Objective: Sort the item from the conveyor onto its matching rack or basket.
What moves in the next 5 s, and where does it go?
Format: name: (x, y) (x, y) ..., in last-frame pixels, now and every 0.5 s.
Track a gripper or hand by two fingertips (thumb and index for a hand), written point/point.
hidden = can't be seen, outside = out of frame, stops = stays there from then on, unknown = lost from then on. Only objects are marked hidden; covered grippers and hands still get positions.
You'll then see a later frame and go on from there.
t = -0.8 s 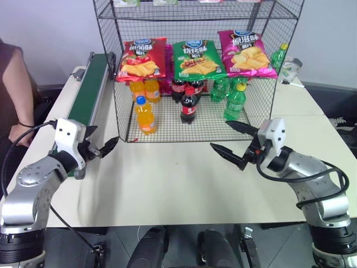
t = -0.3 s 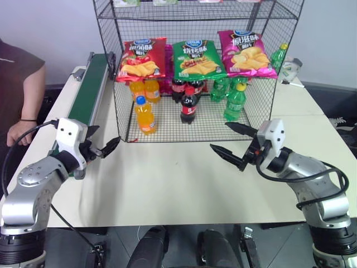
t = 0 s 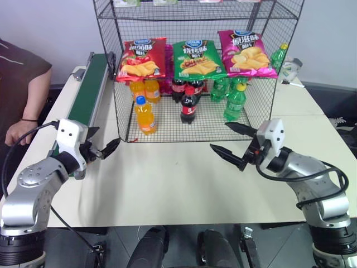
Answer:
orange soda bottle with blue cap: (146, 116) (146, 116) (146, 116) (117, 94) (61, 45) (69, 54) (77, 64) (76, 75) (70, 87) (64, 101) (56, 118)
left gripper: (99, 127)/(120, 138) (99, 127)/(120, 138) (96, 126)/(119, 136) (93, 123)/(116, 131) (76, 125)/(102, 129) (61, 122)/(91, 124) (46, 120)/(81, 119) (36, 120)/(73, 118) (29, 123)/(66, 119) (26, 122)/(63, 118) (33, 122)/(65, 118)
right gripper: (210, 145)/(224, 123) (207, 144)/(221, 123) (205, 142)/(219, 121) (203, 140)/(218, 119) (202, 142)/(216, 120) (199, 140)/(214, 119) (197, 139)/(211, 117) (196, 141)/(210, 119) (195, 148)/(207, 126) (195, 152)/(206, 129) (195, 153)/(206, 129)
human hand: (7, 143)/(12, 146) (4, 103)/(10, 111) (141, 99)/(149, 108) (93, 68)/(96, 73) (40, 23)/(54, 26) (24, 71)/(33, 74) (8, 118)/(13, 122) (3, 144)/(12, 148) (7, 141)/(15, 146) stops

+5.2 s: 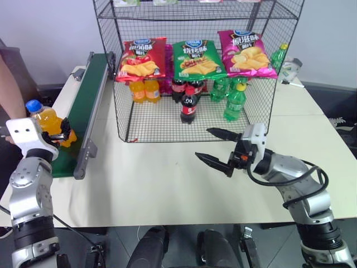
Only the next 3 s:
orange soda bottle with blue cap: (52, 125) (92, 121) (132, 117) (146, 111) stops
left gripper: (36, 122)/(66, 118) (78, 117)/(103, 115) (119, 111)/(140, 112) (135, 105)/(153, 106) (132, 107)/(157, 107) (125, 109)/(152, 110) (115, 116)/(136, 126)
right gripper: (195, 153)/(206, 130) (195, 151)/(208, 128) (196, 149)/(209, 126) (200, 146)/(214, 124) stops

